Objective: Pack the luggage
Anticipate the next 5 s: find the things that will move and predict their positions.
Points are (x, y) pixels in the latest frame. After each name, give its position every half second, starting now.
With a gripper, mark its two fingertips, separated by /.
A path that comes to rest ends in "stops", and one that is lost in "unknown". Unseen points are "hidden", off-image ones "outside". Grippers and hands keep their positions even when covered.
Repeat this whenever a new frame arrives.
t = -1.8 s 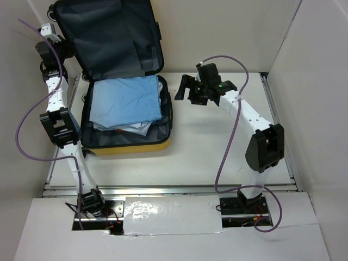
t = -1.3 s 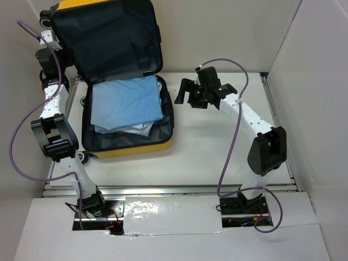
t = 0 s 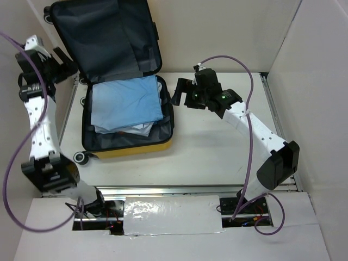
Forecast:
yellow Pikachu suitcase: (118, 77) (118, 77) (117, 76) (117, 76) (122, 98) (125, 110) (125, 110) (125, 110) (125, 110) (126, 110) (135, 113)
robot's left gripper: (60, 72)/(76, 64) (61, 49)/(75, 44) (68, 47)/(68, 47) (69, 58)/(69, 57) (96, 130)/(99, 128) (124, 163)/(124, 163) (99, 107)/(108, 102) (67, 107)/(75, 98) (74, 114)/(81, 106) (80, 110)/(86, 103) (94, 98)/(101, 93)
robot's right gripper: (172, 101)/(189, 104) (175, 105)/(191, 108) (176, 108)/(192, 111) (180, 113)/(197, 116) (182, 117)/(199, 120) (185, 120)/(202, 123) (182, 101)/(192, 105) (174, 104)/(182, 109) (170, 109)/(176, 112) (172, 111)/(173, 111) (181, 126)/(182, 127)

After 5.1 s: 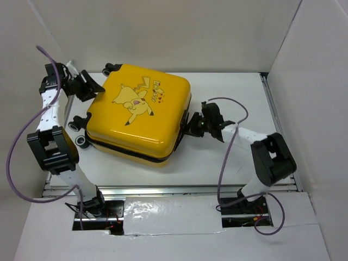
robot's left gripper: (98, 95)/(105, 90) (110, 77)/(118, 73) (88, 124)/(88, 124) (104, 145)/(104, 145) (95, 114)/(95, 114) (79, 111)/(91, 102) (79, 129)/(88, 119) (80, 140)/(87, 128) (81, 136)/(86, 125) (78, 136)/(82, 127) (76, 136)/(80, 128)
robot's right gripper: (182, 132)/(183, 132) (175, 148)/(184, 150) (216, 114)/(216, 114) (189, 101)/(189, 101) (184, 114)/(184, 114) (183, 134)/(183, 134) (190, 147)/(195, 145) (182, 145)/(186, 141) (174, 143)/(178, 138) (183, 142)/(190, 134) (180, 147)/(185, 138)

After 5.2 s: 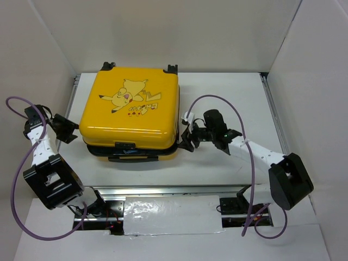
yellow Pikachu suitcase: (132, 115) (132, 115) (132, 115) (134, 116) (136, 117) (141, 117) (152, 115) (155, 114) (155, 114) (159, 114) (172, 111)
robot's left gripper: (76, 136)/(80, 128) (76, 136)/(80, 128) (77, 136)/(81, 128) (82, 141)/(87, 131) (84, 144)/(89, 134) (97, 146)/(101, 137) (107, 150)/(113, 140) (101, 147)/(108, 137) (102, 135)/(105, 131) (115, 133)/(115, 133) (149, 154)/(149, 154)
robot's right gripper: (178, 146)/(181, 136) (178, 145)/(178, 144) (180, 145)/(180, 145) (179, 152)/(179, 152) (167, 160)/(167, 160) (142, 159)/(142, 159) (135, 159)/(135, 159) (132, 162)/(138, 154) (168, 141)/(168, 141) (201, 150)/(201, 150) (211, 139)/(213, 140)

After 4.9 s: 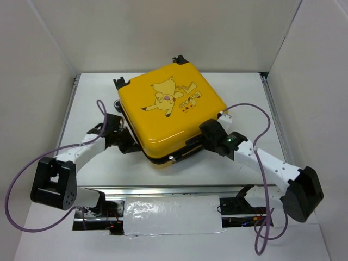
yellow Pikachu suitcase: (170, 112) (180, 109) stops
robot's left gripper: (141, 149)/(141, 149) (131, 126)/(135, 124) (106, 86)/(115, 80) (108, 92)/(115, 86) (107, 98)/(114, 91) (107, 97)/(114, 91) (107, 98)/(114, 92) (107, 99)/(114, 92) (108, 100)/(115, 93) (99, 100)/(104, 92) (123, 102)/(126, 96)
robot's right gripper: (207, 143)/(207, 143) (223, 128)/(231, 133) (212, 149)/(222, 155) (199, 155)/(210, 155) (192, 156)/(202, 153) (192, 154)/(196, 152) (191, 154)/(196, 152) (194, 154)/(195, 153) (194, 153)/(194, 153) (187, 161)/(187, 161) (181, 162)/(181, 162)

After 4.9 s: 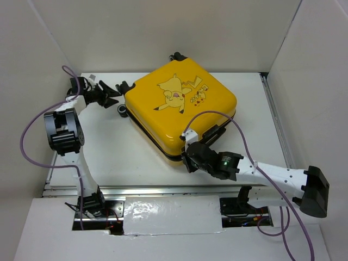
yellow Pikachu suitcase: (178, 109) (178, 110) (182, 112) (185, 113) (187, 111) (187, 111) (187, 111) (186, 109) (189, 100) (190, 93) (190, 93)
robot's left gripper: (118, 101)/(121, 94) (129, 105)/(130, 103) (130, 110)/(131, 110) (133, 110)/(133, 110) (148, 135)/(148, 135) (125, 111)/(130, 104) (128, 104)/(132, 96) (132, 105)/(135, 98) (133, 113)/(135, 107) (134, 129)/(140, 123) (127, 122)/(133, 116)
robot's right gripper: (183, 161)/(183, 161) (180, 160)/(180, 160) (187, 165)/(187, 165) (185, 166)/(185, 166) (179, 162)/(179, 162) (198, 160)/(207, 161) (212, 153)/(220, 162) (212, 144)/(217, 151) (220, 134)/(221, 136) (235, 106)/(245, 113) (218, 135)/(227, 135)

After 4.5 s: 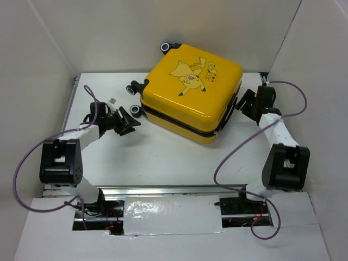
yellow Pikachu suitcase: (190, 93) (190, 93) (190, 93) (189, 93) (188, 94) (187, 95) (187, 95) (187, 98) (187, 102) (190, 103) (193, 102)
robot's left gripper: (134, 129)/(140, 123) (127, 122)/(133, 116) (128, 123)/(134, 117) (128, 124)/(134, 118) (116, 109)/(121, 101) (131, 103)/(134, 96) (133, 102)/(133, 101) (132, 106)/(132, 105) (131, 109)/(131, 108) (133, 116)/(133, 115) (136, 119)/(136, 118)
robot's right gripper: (235, 106)/(245, 113) (218, 135)/(227, 135) (209, 139)/(216, 135) (214, 137)/(215, 137) (207, 140)/(208, 140) (206, 141)/(206, 141) (206, 142)/(206, 142) (203, 146)/(203, 146) (195, 152)/(195, 152) (180, 145)/(180, 145) (167, 137)/(179, 132)

